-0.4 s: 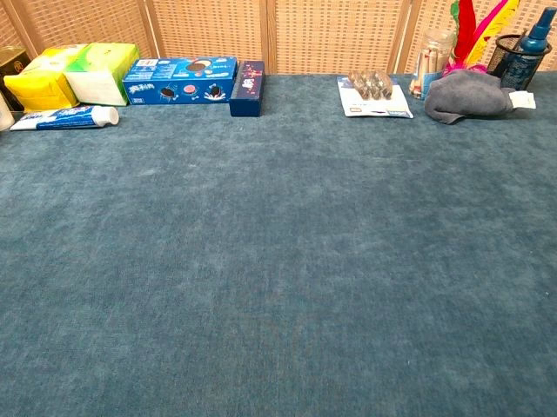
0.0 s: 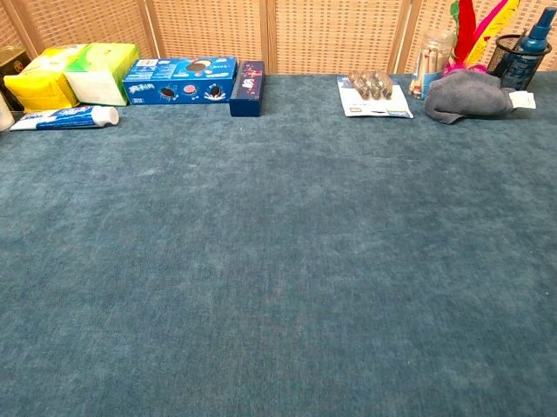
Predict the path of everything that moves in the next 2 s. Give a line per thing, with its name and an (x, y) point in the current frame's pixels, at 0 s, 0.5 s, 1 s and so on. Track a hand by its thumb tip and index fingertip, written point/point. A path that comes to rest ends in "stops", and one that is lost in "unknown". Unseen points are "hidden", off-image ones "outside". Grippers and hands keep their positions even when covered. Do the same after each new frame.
five-fingered robot hand: outside outside outside (520, 73)/(346, 166) (370, 156)/(235, 262)

